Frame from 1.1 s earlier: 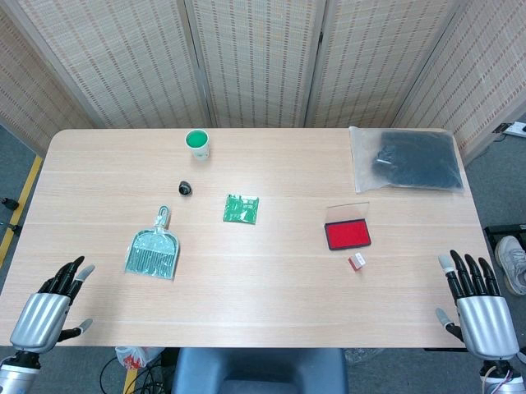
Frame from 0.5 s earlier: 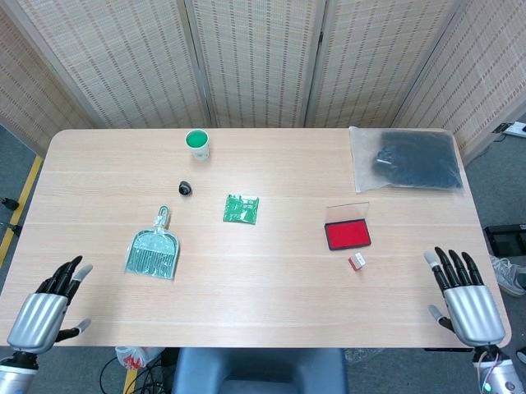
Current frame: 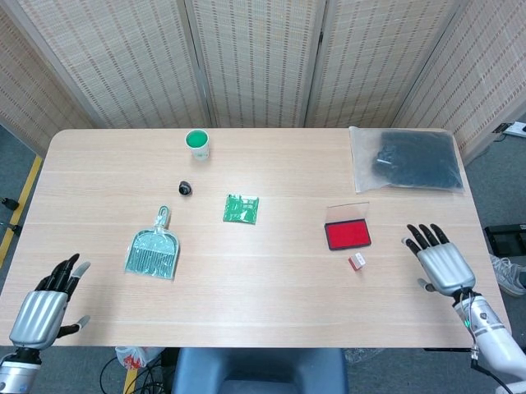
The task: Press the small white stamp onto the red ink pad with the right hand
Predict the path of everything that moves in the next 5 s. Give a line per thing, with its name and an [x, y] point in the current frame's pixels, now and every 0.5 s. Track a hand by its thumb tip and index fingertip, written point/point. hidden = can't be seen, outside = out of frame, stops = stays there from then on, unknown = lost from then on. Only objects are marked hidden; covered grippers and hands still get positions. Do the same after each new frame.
small white stamp: [357, 262] [357, 262] [357, 262] [357, 262] [357, 262] [357, 256] [358, 246] [363, 239] [360, 230] stops
right hand: [418, 280]/[403, 240] [393, 272]/[374, 237] [375, 273]/[356, 242] [369, 271]/[351, 245] [365, 268]/[350, 247] [364, 262]/[352, 243] [364, 254]/[353, 235] [369, 248]/[362, 229] [365, 238]/[358, 219] stops

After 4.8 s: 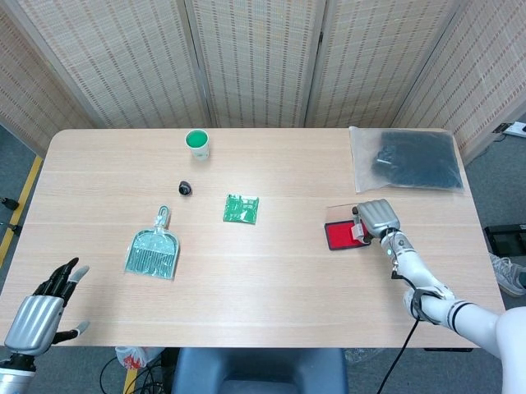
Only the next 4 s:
small white stamp: [357, 232] [358, 232] [353, 238] [348, 259] [349, 263] stops
right hand: [362, 240]/[356, 222] [362, 240]/[357, 222] [359, 245]/[351, 227] [356, 263]/[345, 248] [356, 268]/[346, 253] [358, 269]/[347, 252] [363, 273]/[336, 229] [378, 270]/[359, 221] [426, 288]/[417, 234]

